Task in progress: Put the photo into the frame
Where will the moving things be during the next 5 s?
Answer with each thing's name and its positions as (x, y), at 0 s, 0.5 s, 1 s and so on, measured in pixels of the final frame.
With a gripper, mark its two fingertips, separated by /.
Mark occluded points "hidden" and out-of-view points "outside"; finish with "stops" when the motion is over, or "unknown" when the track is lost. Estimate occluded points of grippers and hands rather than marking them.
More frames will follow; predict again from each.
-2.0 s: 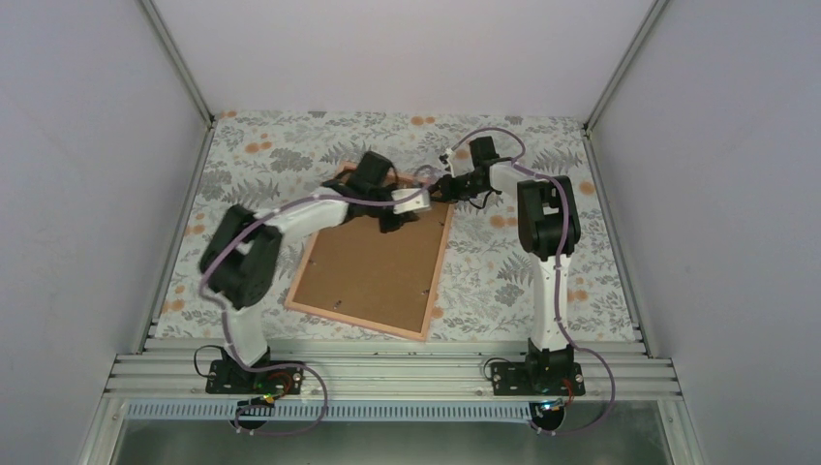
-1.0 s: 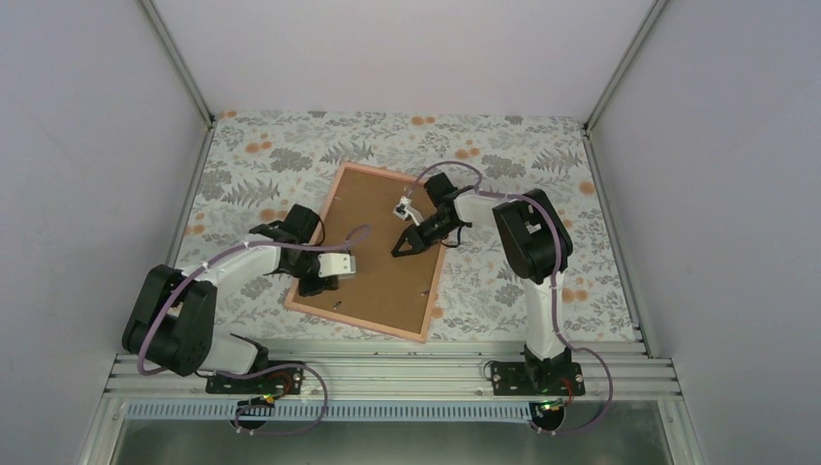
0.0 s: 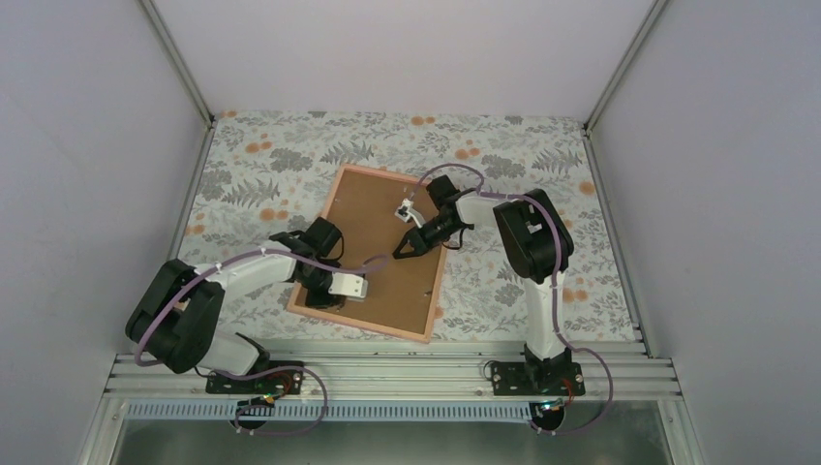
robot's left gripper: (343, 300)/(342, 304) (347, 309)/(346, 313) (348, 319)/(346, 323) (359, 242)/(360, 253) (367, 166)/(377, 179) (385, 185)/(392, 197) (391, 179)/(398, 193) (397, 173)/(404, 189) (405, 167)/(413, 183) stops
robot's right gripper: (395, 257)/(396, 257) (396, 259)/(396, 259) (397, 258)/(397, 257) (397, 249)/(397, 248) (423, 187)/(423, 187) (425, 202)/(425, 202) stops

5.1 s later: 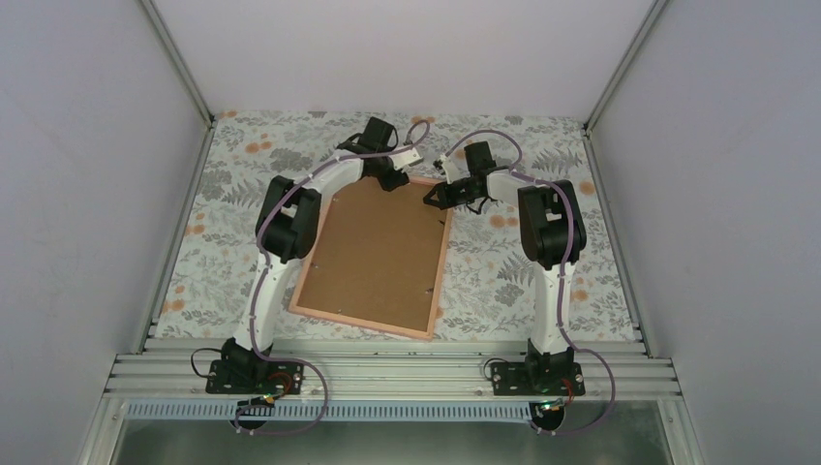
pink picture frame: (380, 250) (380, 250) (380, 250) (380, 250) (380, 250) (380, 249) (381, 248) (381, 248) (383, 238) (386, 230) (390, 230)
robot's left gripper: (400, 167)/(408, 182) (405, 171)/(413, 186) (403, 171)/(409, 183) (403, 172)/(408, 181) (397, 161)/(406, 179) (393, 245)/(391, 274) (388, 318)/(381, 342) (389, 320)/(385, 336) (391, 317)/(390, 323) (408, 296)/(407, 302) (409, 295)/(408, 302)
robot's right gripper: (425, 202)/(426, 202) (425, 202)/(426, 202) (426, 202)/(427, 201) (426, 202)/(427, 201) (425, 194)/(429, 193) (457, 158)/(485, 146) (476, 173)/(502, 169) (472, 187)/(497, 187) (465, 214)/(486, 222) (449, 223)/(458, 242) (440, 223)/(442, 234)

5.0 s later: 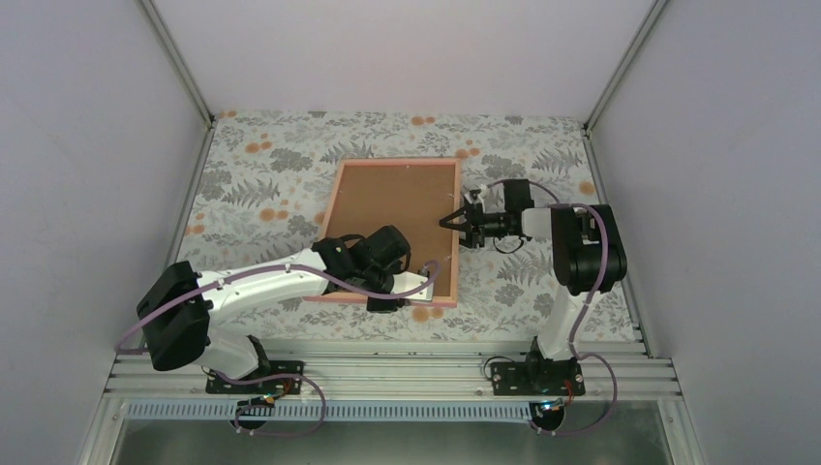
pink picture frame: (390, 230) (390, 229) (394, 225) (417, 159) (417, 120) (397, 152) (403, 208) (394, 224) stops
robot's left gripper: (409, 295)/(408, 302) (411, 294)/(410, 301) (404, 243)/(405, 277) (344, 162)/(369, 201) (287, 124)/(325, 148) (226, 108)/(269, 117) (232, 119)/(271, 125) (249, 129)/(285, 138) (293, 168)/(322, 184) (282, 206)/(303, 213) (299, 223)/(312, 227)
robot's right gripper: (440, 223)/(442, 234) (437, 227)/(439, 236) (439, 225)/(440, 229) (449, 179)/(452, 182) (474, 138)/(481, 134) (436, 195)/(438, 187) (414, 242)/(419, 208) (397, 278)/(400, 235) (444, 236)/(458, 226) (479, 224)/(491, 228) (476, 223)/(482, 227)

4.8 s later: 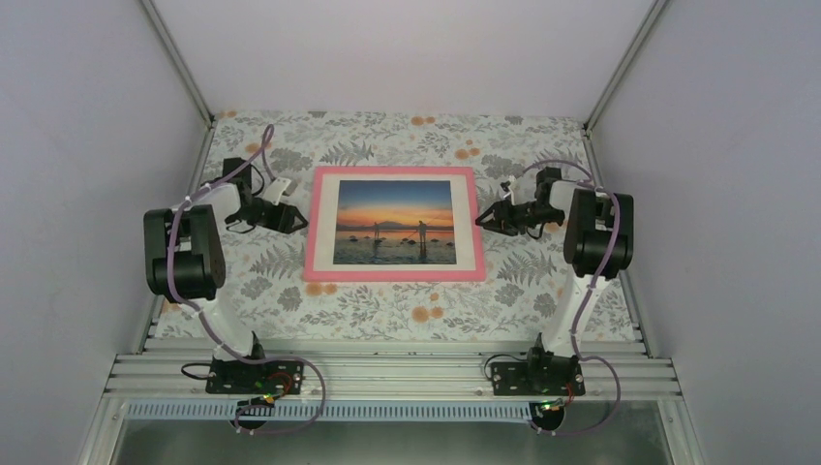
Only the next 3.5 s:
robot's left gripper: (291, 220)/(306, 224) (308, 221)/(317, 224) (311, 223)/(318, 227) (311, 229)/(318, 234) (309, 235)/(322, 245) (269, 190)/(298, 207) (250, 152)/(286, 168) (252, 174)/(288, 187)
robot's right gripper: (477, 224)/(485, 228) (476, 224)/(481, 228) (478, 234)/(481, 236) (480, 239)/(483, 241) (479, 237)/(487, 242) (499, 219)/(521, 224) (508, 175)/(532, 169) (502, 198)/(526, 190)

